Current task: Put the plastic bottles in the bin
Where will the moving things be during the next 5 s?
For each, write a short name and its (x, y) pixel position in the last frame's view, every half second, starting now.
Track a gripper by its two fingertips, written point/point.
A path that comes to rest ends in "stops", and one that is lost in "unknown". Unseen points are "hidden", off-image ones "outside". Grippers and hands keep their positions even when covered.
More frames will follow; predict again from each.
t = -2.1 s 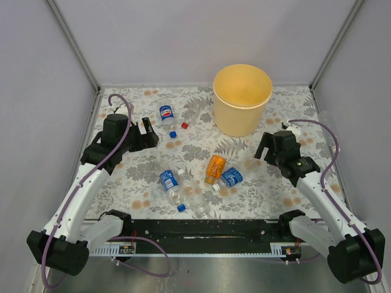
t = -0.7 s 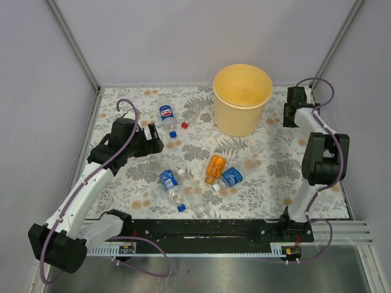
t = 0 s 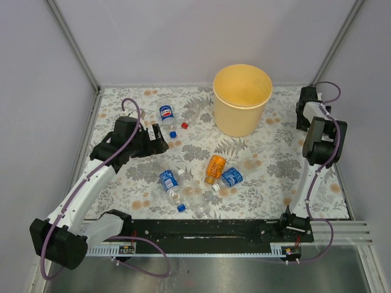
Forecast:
clear unlabelled bottle: hidden hidden hidden hidden hidden (292, 71) (244, 83) hidden hidden hidden hidden
robot's left gripper: (148, 150)/(168, 146) (150, 151)/(170, 148) (151, 152)/(170, 149) (152, 152)/(172, 149) (152, 153)/(172, 149) (149, 157)/(169, 151) (148, 157)/(167, 152) (145, 157)/(165, 151) (146, 158)/(166, 152) (142, 162)/(162, 153) (143, 162)/(162, 153)
robot's right gripper: (309, 131)/(328, 131) (321, 132)/(341, 133) (325, 132)/(336, 132) (328, 134)/(339, 135) (328, 104)/(340, 110) (285, 73)/(297, 78) (245, 58)/(264, 64) (251, 70)/(271, 74) (235, 148)/(255, 148) (237, 181)/(253, 189) (231, 172)/(240, 180)

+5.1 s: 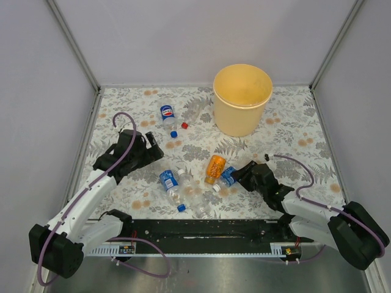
blue-label bottle with white cap: (233, 173) (248, 138) (259, 83) (249, 62) hidden hidden hidden hidden hidden hidden hidden
small orange bottle: (214, 168) (213, 168) (213, 168) (213, 168) (213, 168) (212, 168) (210, 168) (210, 167) (221, 130) (226, 113) (229, 100)
robot's left gripper: (143, 162)/(162, 153) (143, 162)/(162, 153) (146, 165)/(165, 157) (149, 173)/(168, 165) (149, 173)/(168, 166) (146, 170)/(166, 163) (146, 170)/(166, 163) (146, 169)/(165, 161) (143, 168)/(163, 161) (140, 169)/(160, 161) (137, 171)/(157, 162)
robot's right gripper: (232, 173)/(237, 178) (250, 141)/(255, 144) (249, 81)/(260, 82) (236, 68)/(260, 68) (216, 106)/(239, 103) (207, 153)/(226, 152) (203, 163)/(220, 165) (207, 162)/(219, 164) (218, 129)/(232, 129) (245, 71)/(261, 74) (234, 67)/(257, 69)

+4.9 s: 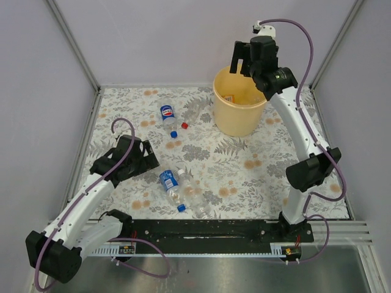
clear bottle with white cap: (194, 193) (194, 193) (194, 193) (194, 193) (197, 185) (223, 125) (248, 80) (243, 91) stops
Pepsi bottle with blue cap: (171, 186) (171, 186) (171, 186) (171, 186) (173, 185) (179, 182) (177, 183) (177, 183) (180, 182) (180, 172) (184, 151)
robot's left gripper: (137, 171)/(157, 162) (134, 171)/(154, 162) (133, 168)/(152, 157) (134, 169)/(154, 159) (136, 168)/(155, 158) (136, 168)/(156, 158) (142, 168)/(161, 160) (145, 174)/(164, 167) (157, 177)/(175, 170) (170, 178)/(179, 174) (176, 146)/(183, 143)
robot's right gripper: (235, 63)/(258, 66) (203, 144)/(223, 138) (190, 182)/(209, 175) (186, 193)/(203, 184) (192, 195)/(204, 188) (218, 125)/(233, 121) (245, 68)/(262, 69) (241, 70)/(265, 70) (243, 98)/(266, 99) (244, 115)/(266, 116) (250, 124)/(272, 125)

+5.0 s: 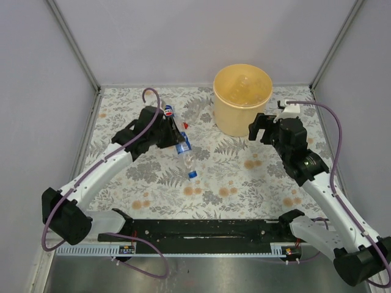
Pepsi bottle with blue cap: (185, 150) (203, 79) (224, 79) (236, 88) (232, 90) stops
Pepsi bottle with blue cap: (167, 117) (167, 117) (167, 117) (167, 117) (167, 117) (167, 117) (167, 115) (175, 96) (214, 56) (241, 65) (249, 89)
robot's left gripper: (176, 142)/(184, 139) (193, 72)/(201, 70) (220, 42)/(231, 40) (214, 70)/(232, 66) (158, 91)/(177, 83) (155, 118)/(173, 112) (162, 121)/(172, 118) (171, 96)/(180, 95) (213, 53)/(222, 53) (235, 60)/(251, 61) (214, 70)/(236, 72)
robot's right gripper: (250, 125)/(272, 126) (252, 150)/(273, 152) (256, 165)/(276, 167) (254, 166)/(275, 168) (253, 169)/(273, 171) (252, 170)/(271, 173) (251, 170)/(270, 173) (247, 169)/(266, 172) (246, 169)/(265, 172) (246, 172)/(263, 175) (245, 172)/(263, 175)

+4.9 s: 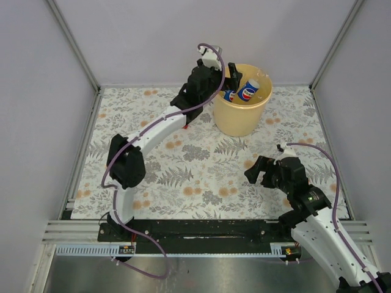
clear bottle with red cap: (192, 113) (191, 111) (189, 106) (189, 104) (189, 104) (189, 104) (189, 104) (188, 104) (190, 95) (210, 67) (228, 92)
robot's left gripper: (219, 70)/(240, 73) (183, 86)/(203, 87) (179, 111)/(196, 112) (182, 109)/(199, 110) (185, 115)/(200, 107) (187, 107)/(194, 91) (184, 111)/(190, 94) (187, 108)/(190, 97) (174, 106)/(180, 96) (206, 62)/(220, 61) (219, 73)/(240, 75)

